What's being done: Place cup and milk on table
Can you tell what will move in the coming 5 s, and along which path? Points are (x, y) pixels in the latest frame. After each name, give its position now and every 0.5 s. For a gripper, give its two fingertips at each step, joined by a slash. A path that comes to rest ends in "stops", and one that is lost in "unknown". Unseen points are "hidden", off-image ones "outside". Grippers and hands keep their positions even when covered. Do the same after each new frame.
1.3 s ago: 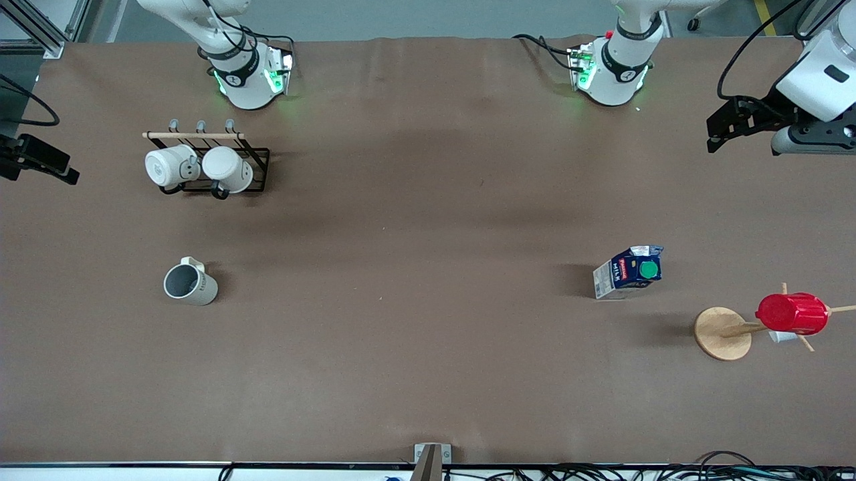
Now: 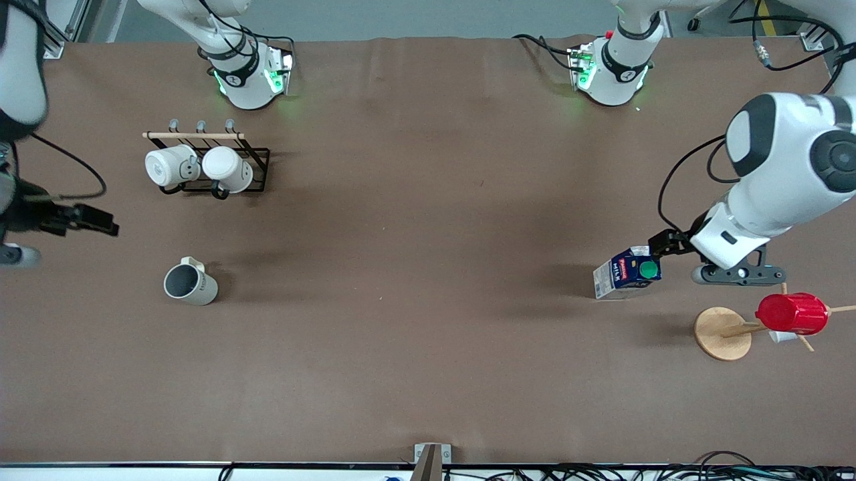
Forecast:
grey-white mug: (190, 282) (190, 282) (190, 282) (190, 282) (190, 282) (190, 282) (190, 282) (194, 280) (217, 273) (292, 265) (381, 263)
blue and white milk carton: (627, 273) (627, 273) (629, 273) (621, 277) (593, 278) (570, 276) (550, 275) (539, 275) (539, 275) (528, 272) (522, 272)
robot's left gripper: (655, 257)/(701, 258) (634, 268)/(675, 265) (631, 269)/(658, 267) (625, 271)/(642, 270) (597, 272)/(615, 270) (575, 265)/(592, 263) (551, 265)/(569, 263) (542, 266)/(559, 264) (543, 267)/(560, 265) (528, 260)/(545, 257) (526, 262)/(543, 259)
robot's right gripper: (68, 231)/(116, 231) (129, 267)/(169, 264) (147, 273)/(184, 269) (161, 275)/(193, 270) (167, 272)/(195, 268) (146, 276)/(177, 272) (155, 280)/(185, 276) (170, 280)/(185, 278) (186, 272)/(188, 272) (273, 262)/(274, 262) (366, 252)/(368, 253)

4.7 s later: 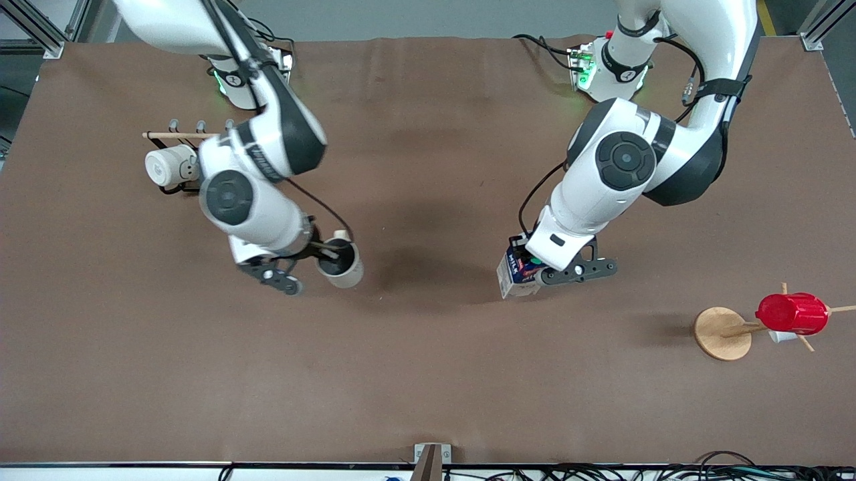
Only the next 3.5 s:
grey-white mug: (340, 262) (404, 263) (437, 262) stops
blue and white milk carton: (520, 270) (516, 270) (501, 264) (489, 257) (486, 255) stops
robot's left gripper: (523, 258)/(540, 256) (522, 261)/(539, 259) (505, 256)/(521, 254) (483, 248)/(498, 246) (472, 250)/(496, 248) (506, 264)/(551, 259) (625, 238)/(678, 227) (687, 187)/(744, 183)
robot's right gripper: (321, 253)/(323, 254) (395, 256)/(396, 257) (424, 249)/(427, 250) (425, 248)/(437, 254) (340, 245)/(377, 262) (158, 228)/(204, 242) (27, 179)/(80, 187) (30, 179)/(83, 184)

